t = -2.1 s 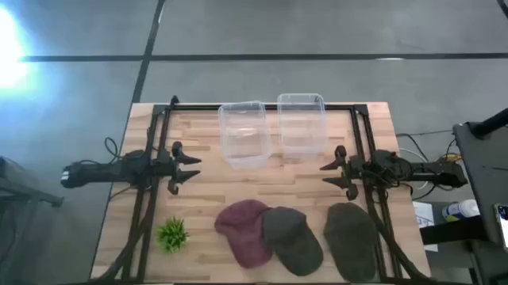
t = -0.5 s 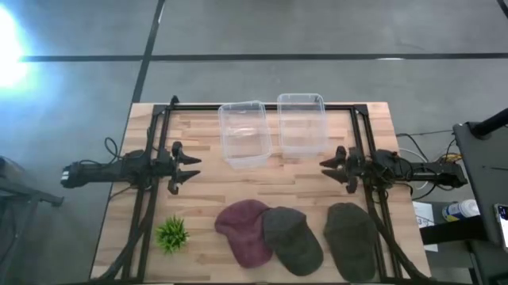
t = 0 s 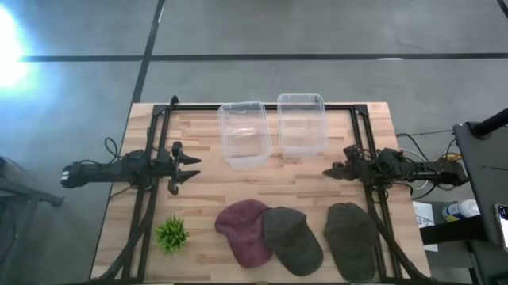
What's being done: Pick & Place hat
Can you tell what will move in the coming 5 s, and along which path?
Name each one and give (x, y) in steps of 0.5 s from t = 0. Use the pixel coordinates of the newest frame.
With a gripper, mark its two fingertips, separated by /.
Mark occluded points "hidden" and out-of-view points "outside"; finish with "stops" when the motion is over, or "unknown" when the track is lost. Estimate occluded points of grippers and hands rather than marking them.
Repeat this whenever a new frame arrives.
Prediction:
dark gray cap: (292, 240) (292, 240) (292, 240) (291, 238) (279, 227) (254, 202) (254, 202) (253, 200) (246, 195) (241, 190) (239, 188)
black cap: (352, 241) (352, 241) (352, 241) (352, 241) (349, 239) (338, 230) (338, 230) (335, 227) (328, 219) stops
maroon cap: (246, 232) (246, 232) (246, 232) (245, 231) (234, 225) (213, 215) (213, 215) (213, 215) (209, 212) (205, 210) (203, 210)
robot's right gripper: (328, 173)/(323, 174) (312, 205)/(314, 205) (307, 255)/(314, 254) outside/(327, 281) (305, 252)/(312, 248) (291, 231)/(297, 231) (279, 224)/(286, 224) (275, 219)/(282, 220) (267, 207)/(273, 207) (263, 199)/(266, 199) (262, 199)/(262, 199)

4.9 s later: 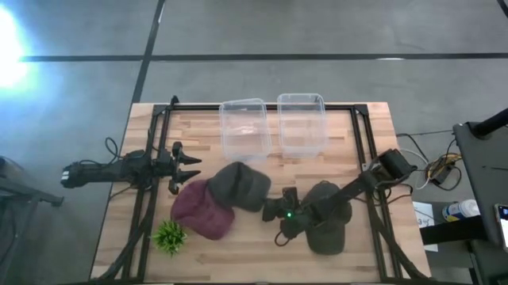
dark gray cap: (239, 187) (240, 192) (268, 164) (296, 137) (305, 125) stops
robot's right gripper: (262, 199)/(262, 199) (271, 200)/(271, 200) (324, 140)/(324, 140) (328, 132)/(328, 132) (321, 128)/(321, 128) (316, 126)/(321, 126) (320, 170)/(326, 167) (327, 244)/(333, 239) (338, 272)/(343, 265) (320, 280)/(326, 274) (333, 239)/(341, 236)

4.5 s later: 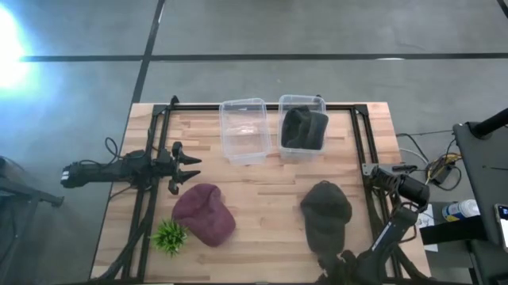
black cap: (325, 217) (326, 210) (326, 203) (326, 202) (326, 202) (300, 226) (292, 231) (291, 230) (290, 230) (278, 222) (267, 215)
robot's right gripper: (320, 280)/(326, 274) (333, 239)/(341, 236) (333, 248)/(340, 243) (324, 213)/(331, 212) (317, 196)/(324, 194) (281, 238)/(284, 233) (294, 224)/(298, 222) (326, 253)/(335, 251) (311, 251)/(320, 249) (296, 236)/(303, 233) (281, 226)/(285, 225)

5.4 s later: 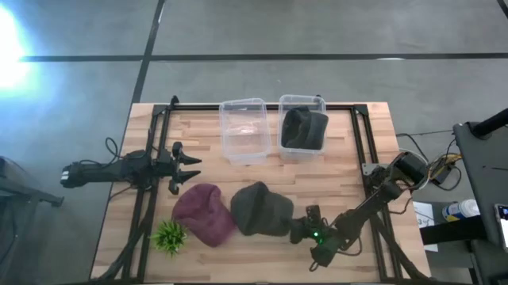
black cap: (260, 210) (281, 168) (320, 103) (312, 110) (305, 116) (298, 122) stops
robot's right gripper: (282, 220)/(282, 220) (306, 179)/(306, 179) (341, 120)/(341, 120) (324, 129)/(324, 129) (305, 124)/(305, 124) (301, 122)/(304, 122) (297, 128)/(304, 125) (290, 159)/(296, 156) (275, 209)/(280, 205) (265, 224)/(268, 221) (240, 232)/(245, 233)

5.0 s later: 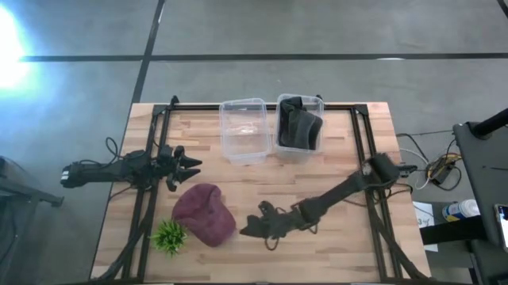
maroon cap: (203, 215) (202, 212) (200, 209) (200, 206) (200, 204) (201, 202) (215, 176) (232, 145) (248, 121) (248, 134) (248, 135)
robot's left gripper: (201, 163)/(200, 170) (202, 166)/(200, 167) (198, 189)/(194, 191) (200, 188)/(198, 189) (191, 203)/(193, 206) (202, 203)/(205, 206) (212, 191)/(212, 195) (202, 162)/(200, 168) (203, 163)/(202, 169) (202, 163)/(201, 169) (203, 168)/(200, 176)
robot's right gripper: (240, 232)/(245, 233) (218, 235)/(223, 238) (221, 227)/(227, 229) (218, 224)/(224, 226) (215, 212)/(221, 214) (211, 203)/(216, 204) (227, 198)/(227, 198) (258, 144)/(258, 144) (248, 124)/(248, 124) (244, 127)/(252, 124) (271, 155)/(279, 146)

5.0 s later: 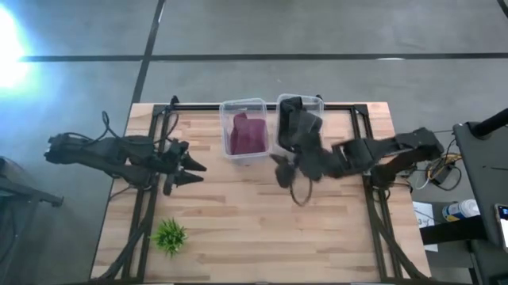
robot's left gripper: (203, 168)/(200, 176) (190, 159)/(187, 166) (188, 165)/(184, 173) (198, 171)/(196, 178) (197, 165)/(196, 171) (197, 165)/(196, 171) (197, 165)/(196, 171) (197, 165)/(196, 171) (199, 161)/(199, 171) stops
robot's right gripper: (271, 155)/(279, 146) (299, 174)/(307, 167) (289, 185)/(288, 175) (295, 175)/(297, 168) (294, 161)/(293, 152) (314, 162)/(312, 152) stops

